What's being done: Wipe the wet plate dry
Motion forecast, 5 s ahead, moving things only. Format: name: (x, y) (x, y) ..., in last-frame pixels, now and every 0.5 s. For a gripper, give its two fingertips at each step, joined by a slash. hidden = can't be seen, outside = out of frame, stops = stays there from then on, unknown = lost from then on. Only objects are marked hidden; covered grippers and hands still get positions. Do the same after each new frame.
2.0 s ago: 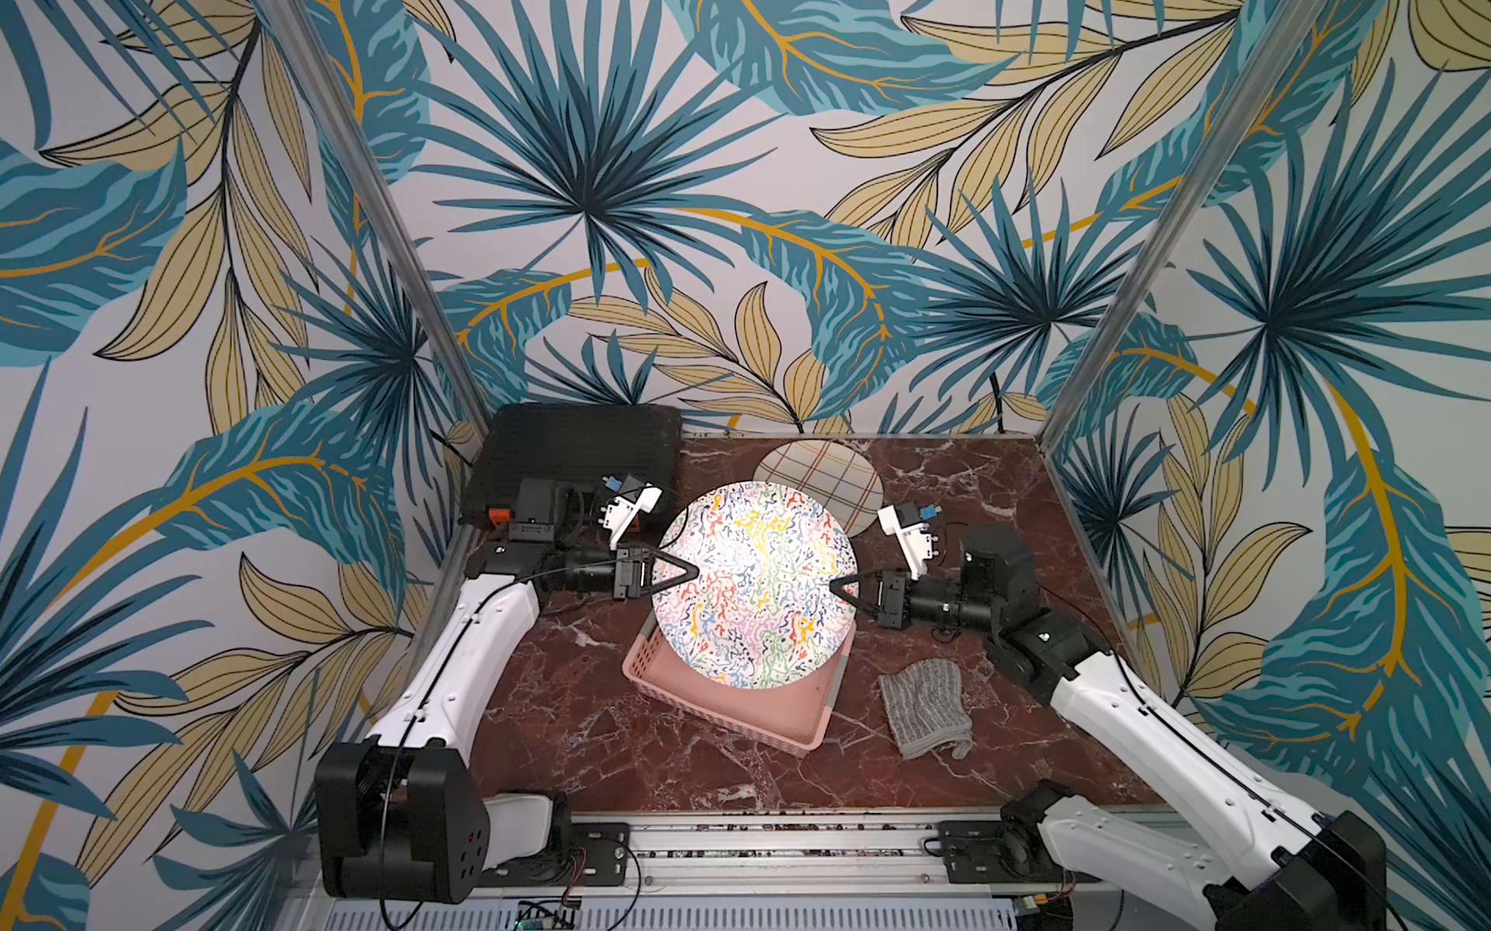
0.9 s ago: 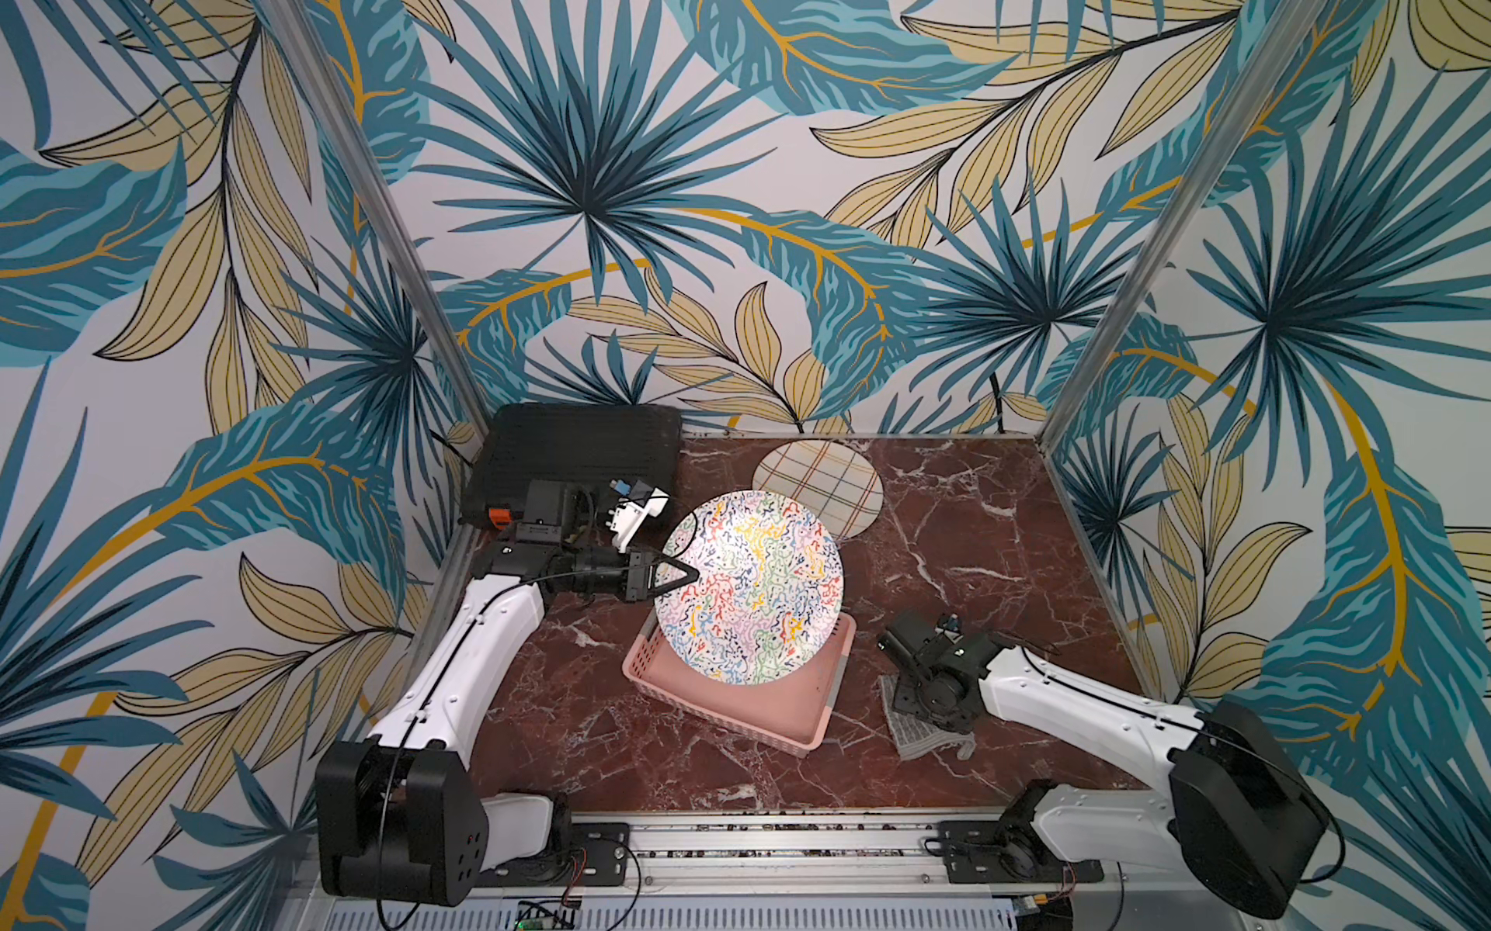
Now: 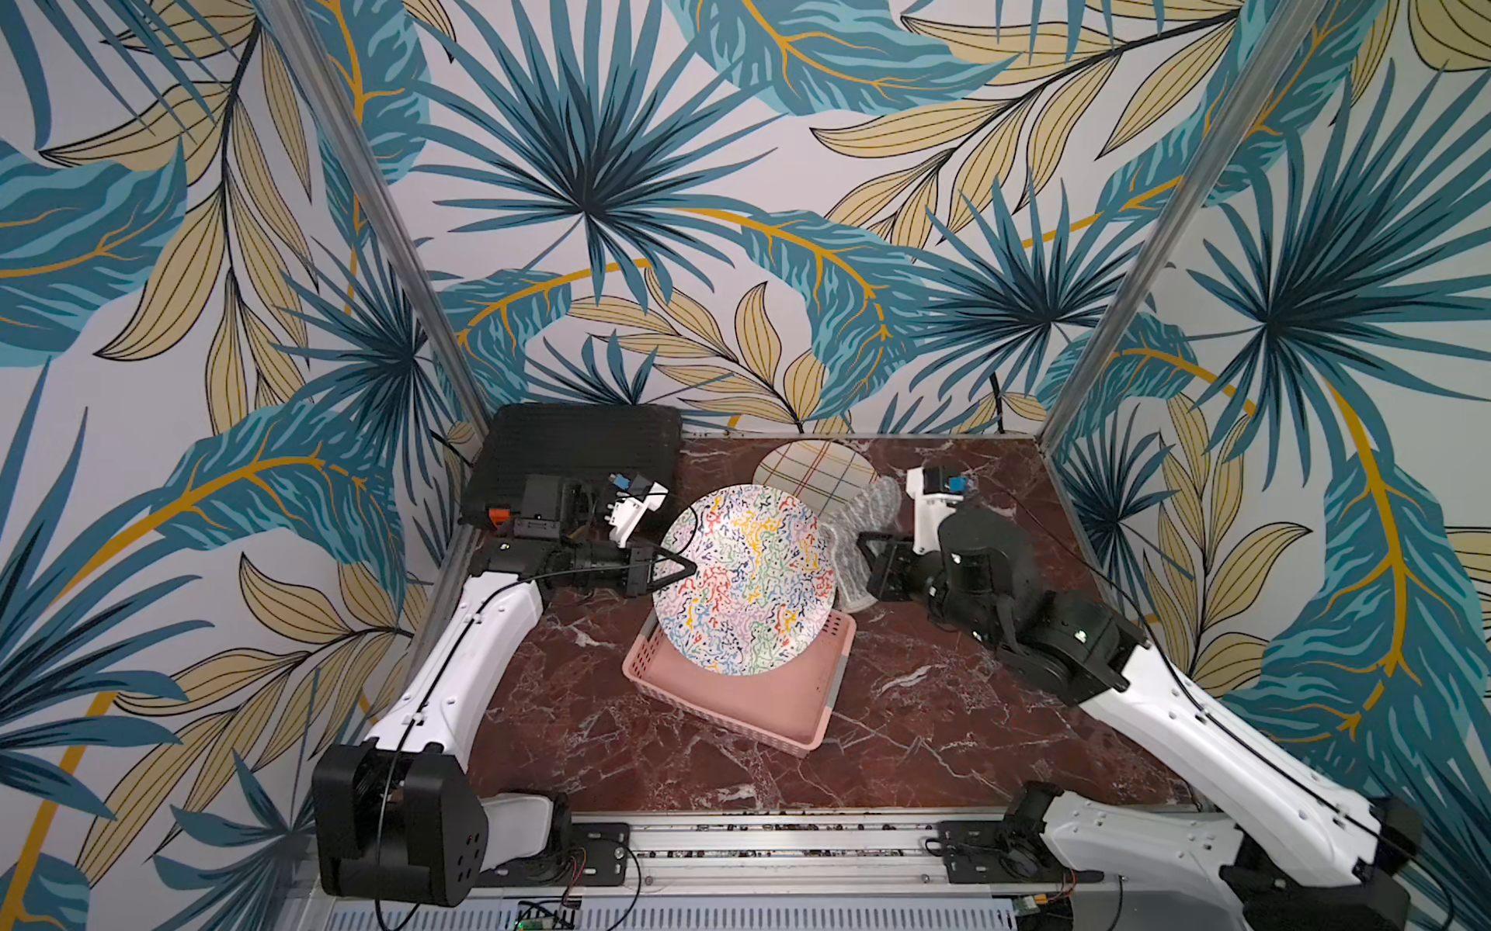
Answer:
gray striped cloth: (857, 540) (734, 517) (802, 526) (719, 532) (804, 558) (725, 577) (694, 610) (696, 611) (698, 612) (784, 599) (887, 558)
robot's right gripper: (858, 542)/(860, 542) (738, 504)/(741, 504) (817, 520)/(819, 521) (700, 532)/(702, 531) (836, 553)/(838, 553) (716, 573)/(718, 573) (696, 596)/(697, 595) (823, 578)/(825, 578) (731, 603)/(734, 603) (748, 613)/(750, 613) (915, 561)/(917, 562)

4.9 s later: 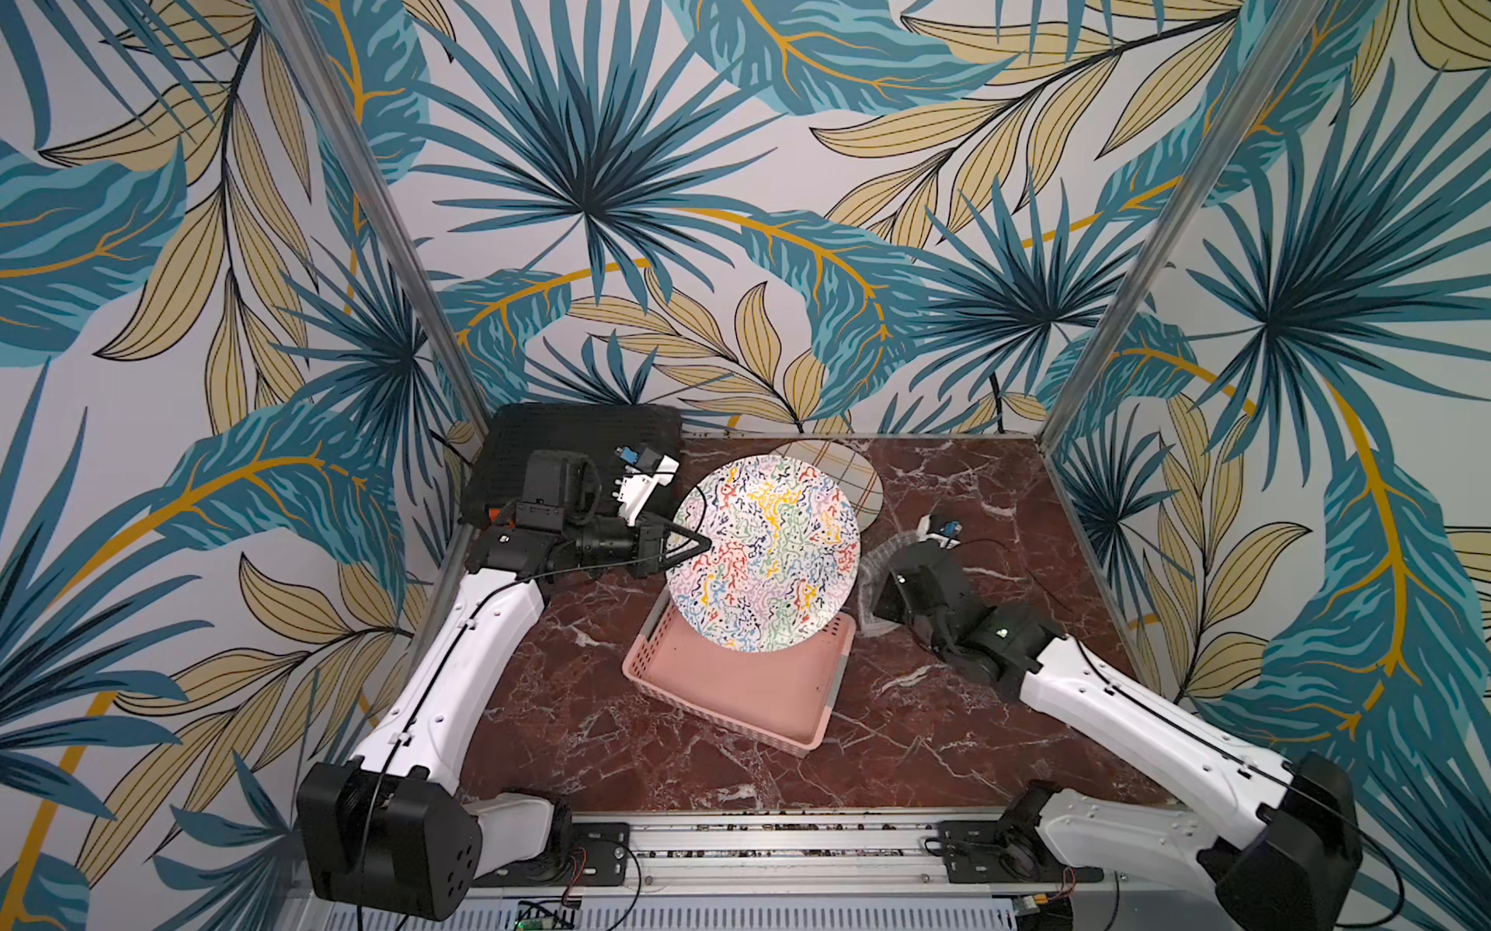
multicolored squiggle-patterned plate: (762, 554) (783, 619) (792, 634) (794, 628) (791, 620) (784, 608) (776, 594) (772, 582) (771, 561) (771, 538) (771, 524)
gray striped cloth: (888, 582) (885, 491) (818, 507) (780, 538) (800, 533) (825, 531) (848, 541) (865, 559) (867, 576) (857, 589) (838, 606)
robot's left gripper: (707, 542)/(709, 543) (731, 593)/(731, 596) (747, 611)/(748, 615) (748, 598)/(749, 601) (748, 594)/(749, 597) (733, 574)/(735, 578) (723, 559)/(725, 562) (724, 541)/(725, 543) (727, 512)/(728, 513) (723, 493)/(724, 493) (719, 482)/(721, 481)
robot's right gripper: (885, 577)/(887, 578) (883, 489)/(884, 490) (741, 517)/(742, 518) (729, 553)/(730, 554) (792, 544)/(793, 545) (827, 538)/(828, 539) (849, 532)/(850, 533) (860, 543)/(860, 544) (860, 564)/(861, 565) (855, 573)/(856, 573) (834, 598)/(836, 598)

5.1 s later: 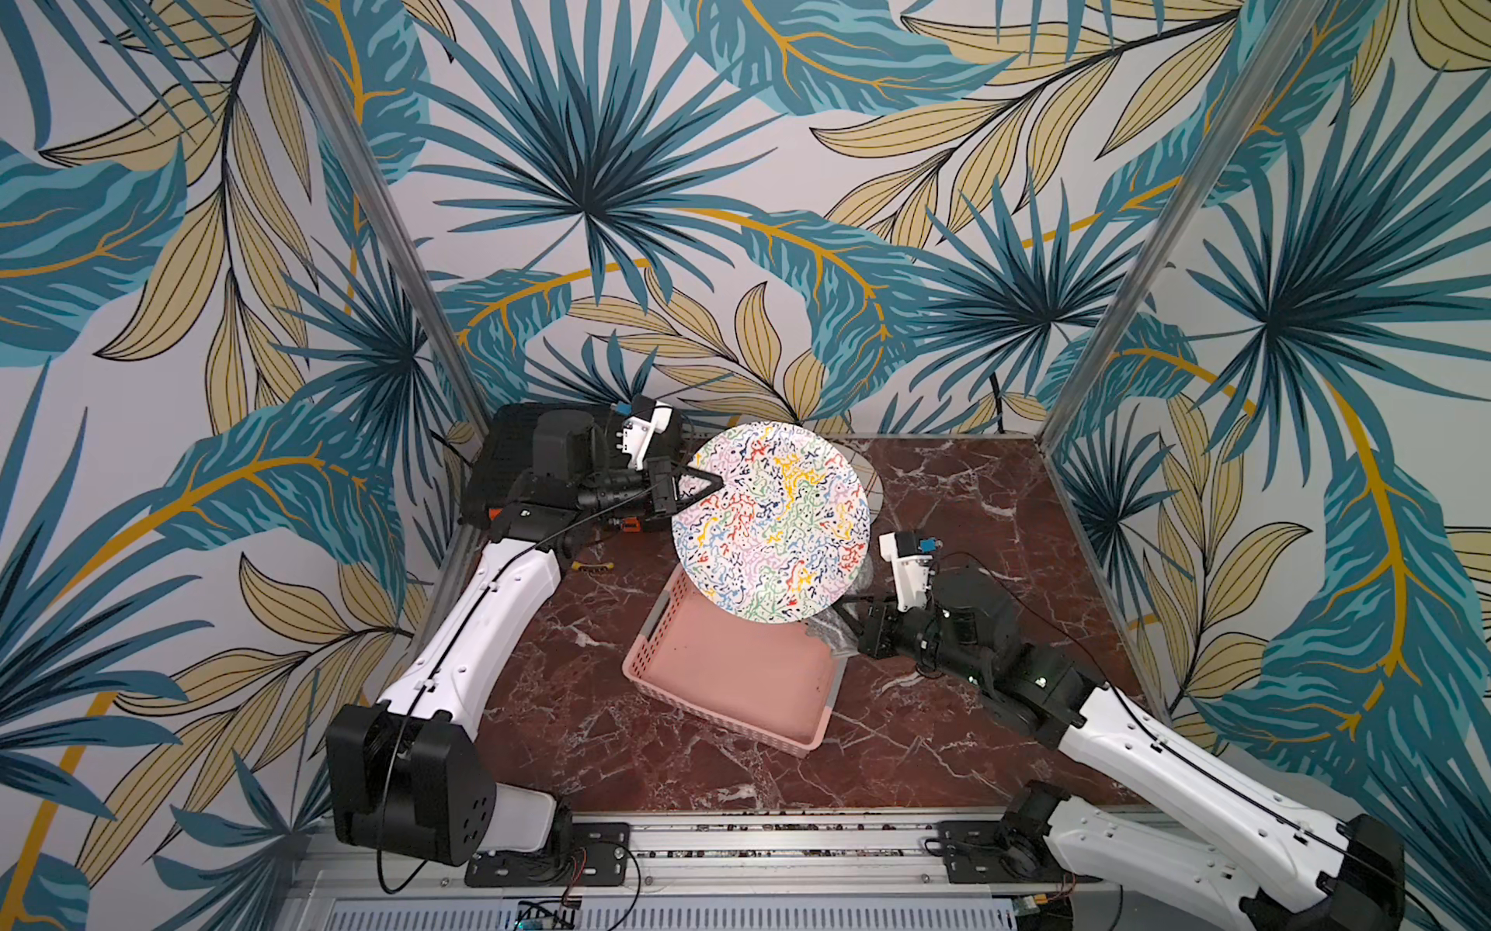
multicolored squiggle-patterned plate: (771, 521) (771, 520) (771, 514) (769, 504) (770, 501) (774, 505) (767, 520) (761, 533) (758, 536) (765, 544) (774, 552)
gray striped cloth: (834, 610) (796, 627) (758, 624) (715, 601) (679, 578) (648, 549) (817, 607) (958, 662) (919, 697) stops
robot's right gripper: (832, 601)/(833, 601) (790, 626)/(792, 625) (762, 618)/(765, 617) (719, 596)/(721, 596) (683, 562)/(685, 562) (669, 522)/(671, 522) (839, 511)/(841, 512) (957, 670)/(958, 671) (889, 639)/(938, 660) (860, 589)/(887, 597) (844, 572)/(862, 574)

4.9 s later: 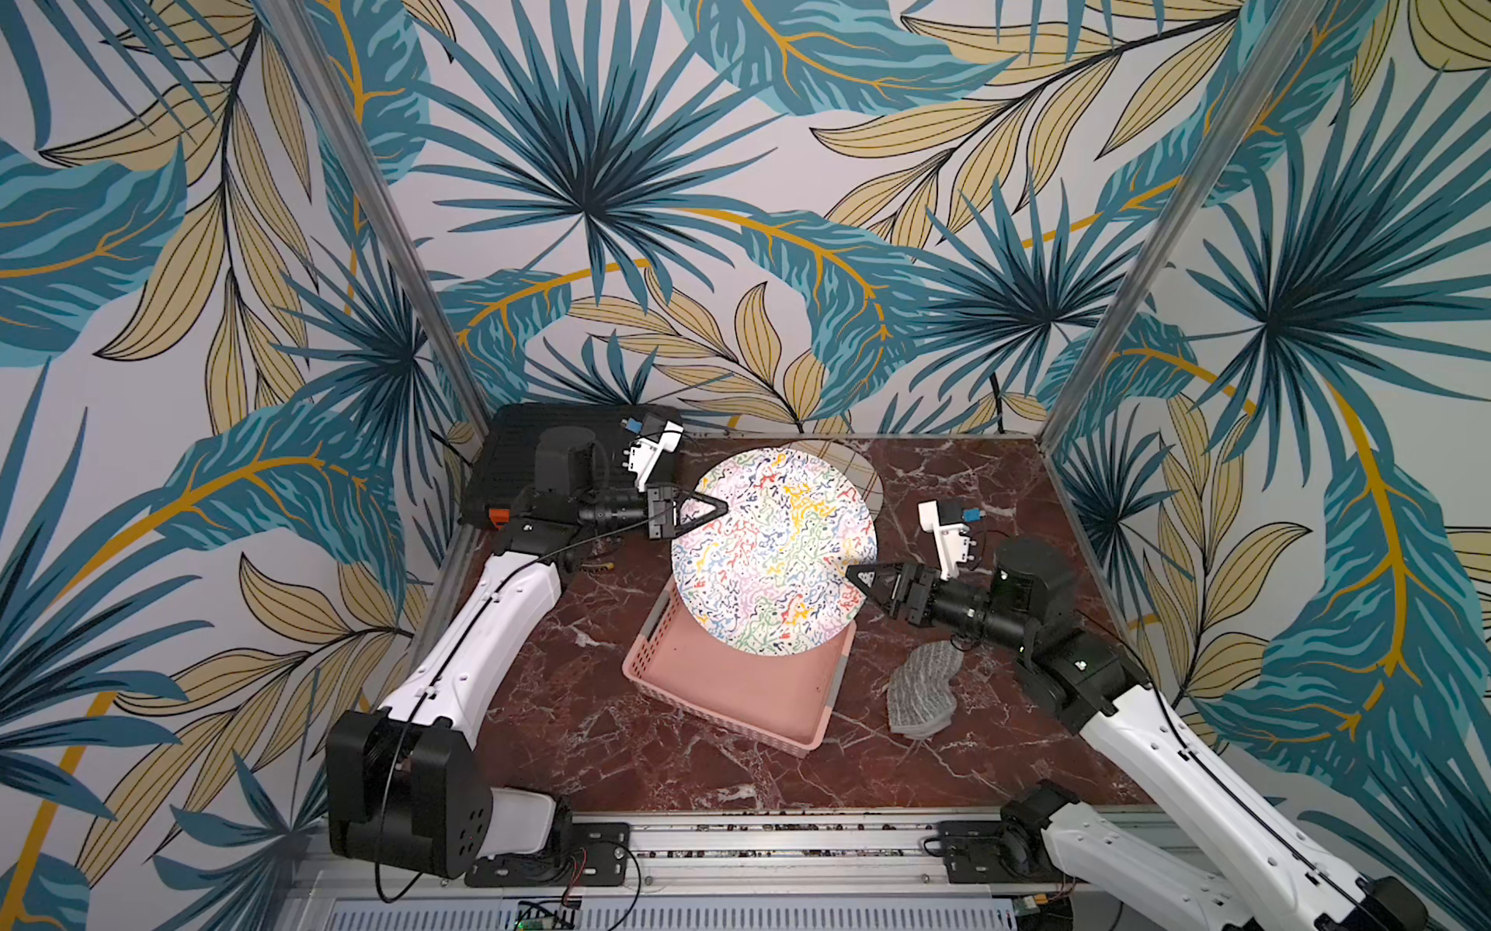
multicolored squiggle-patterned plate: (774, 552) (778, 545) (797, 514) (836, 475) (828, 476) (820, 477) stops
pink plastic basket: (738, 656) (738, 656) (738, 656) (738, 656) (738, 656) (738, 656) (738, 656) (738, 656) (738, 656) (757, 662) (789, 671)
robot's left gripper: (724, 505)/(725, 506) (721, 503)/(721, 503) (660, 459)/(702, 477) (628, 535)/(676, 559) (632, 537)/(679, 560) (632, 537)/(680, 560) (633, 538)/(680, 561) (624, 537)/(673, 560) (579, 554)/(621, 576) (598, 606)/(634, 638) (647, 625)/(681, 670)
robot's right gripper: (848, 573)/(866, 575) (843, 561)/(843, 561) (879, 514)/(880, 515) (880, 481)/(881, 482) (868, 469)/(869, 471) (863, 478)/(863, 479) (861, 493)/(868, 504) (864, 496)/(883, 521) (889, 494)/(919, 520) (922, 542)/(955, 563) (942, 539)/(981, 558)

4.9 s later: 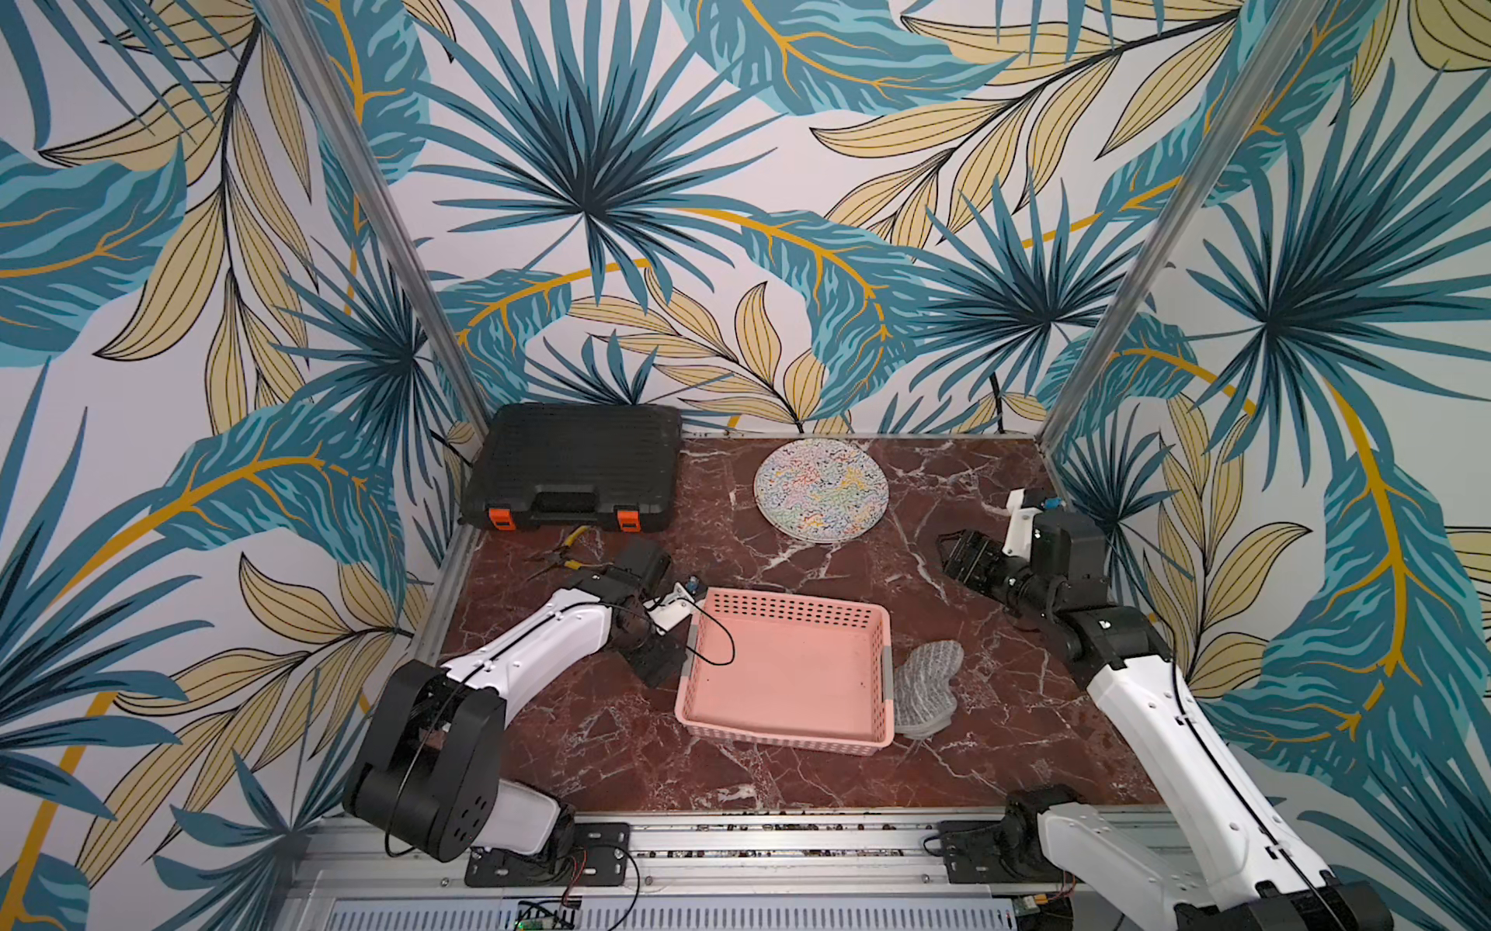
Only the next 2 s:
robot's left gripper: (640, 632)/(671, 672) (638, 553)/(684, 587) (602, 562)/(656, 582) (580, 553)/(636, 563) (579, 552)/(636, 562)
robot's right gripper: (939, 539)/(975, 557) (960, 538)/(1014, 561) (965, 541)/(1027, 551) (937, 568)/(994, 570) (931, 556)/(987, 557)

